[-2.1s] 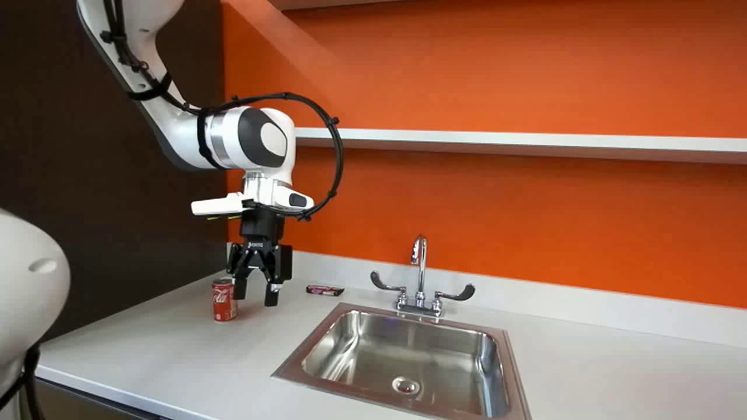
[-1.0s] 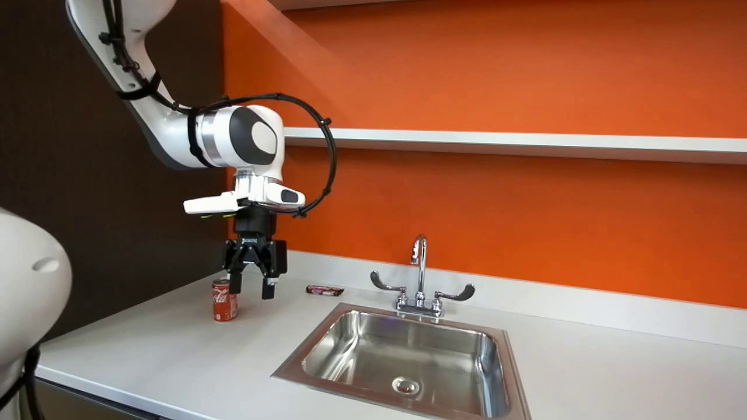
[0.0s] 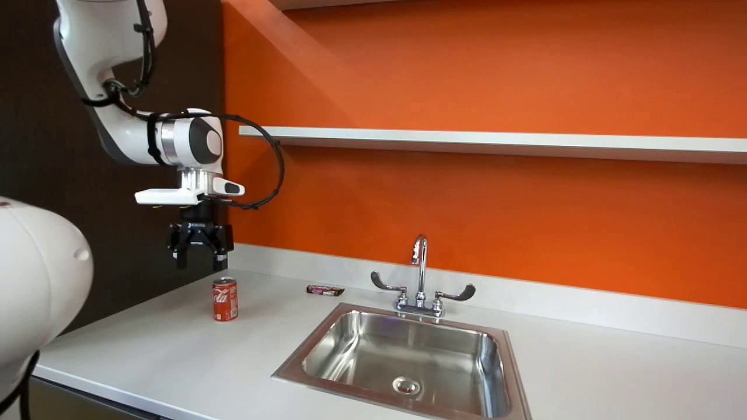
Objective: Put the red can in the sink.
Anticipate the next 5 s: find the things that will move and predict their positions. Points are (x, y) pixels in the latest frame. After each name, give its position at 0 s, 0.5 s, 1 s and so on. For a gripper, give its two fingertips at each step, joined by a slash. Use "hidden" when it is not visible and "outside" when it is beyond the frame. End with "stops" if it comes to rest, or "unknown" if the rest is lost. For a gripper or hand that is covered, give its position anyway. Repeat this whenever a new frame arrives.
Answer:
red soda can: (225, 300) (225, 300) (225, 300) (225, 300) (225, 300) (225, 300) (226, 299) (230, 298) (238, 285) (264, 288) (296, 306)
gripper: (219, 269)/(185, 268) (216, 275)/(187, 269) (225, 281)/(200, 275) (232, 286)/(210, 279) (233, 293)/(212, 285) (234, 295)/(213, 287) (232, 297)/(219, 291) (237, 295)/(223, 290) (245, 283)/(231, 279) (270, 284)/(257, 280) (303, 304)/(291, 297)

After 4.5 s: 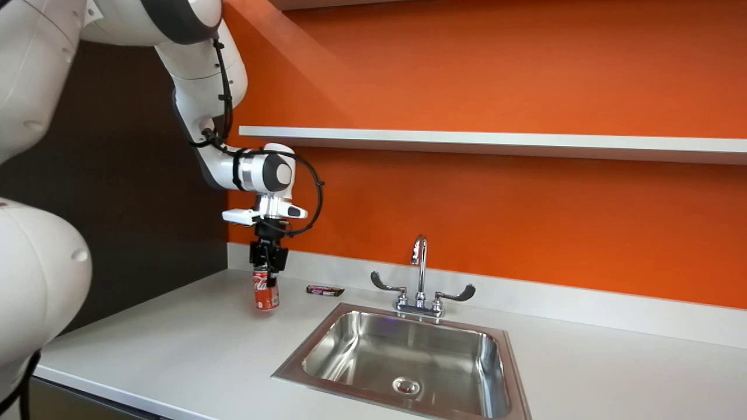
red soda can: (266, 288) (299, 308) (330, 326) (353, 339) (369, 346) (375, 353) (377, 360) stops
gripper: (272, 285)/(259, 281) (305, 306)/(294, 298) (336, 329)/(327, 317) (357, 343)/(349, 328) (372, 350)/(364, 336) (379, 357)/(370, 343) (380, 365)/(371, 351) (379, 368)/(370, 354) (379, 368)/(370, 354) (382, 367)/(369, 346) (385, 355)/(370, 336)

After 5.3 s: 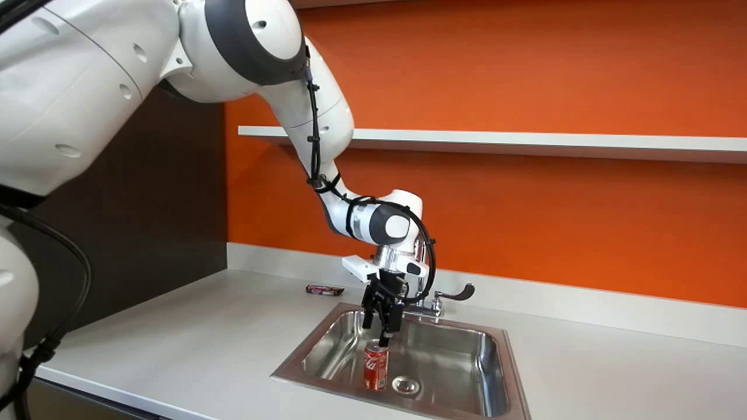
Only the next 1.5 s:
gripper: (384, 347)/(366, 330) (367, 335)/(342, 327) (328, 332)/(299, 325) (302, 330)/(271, 321)

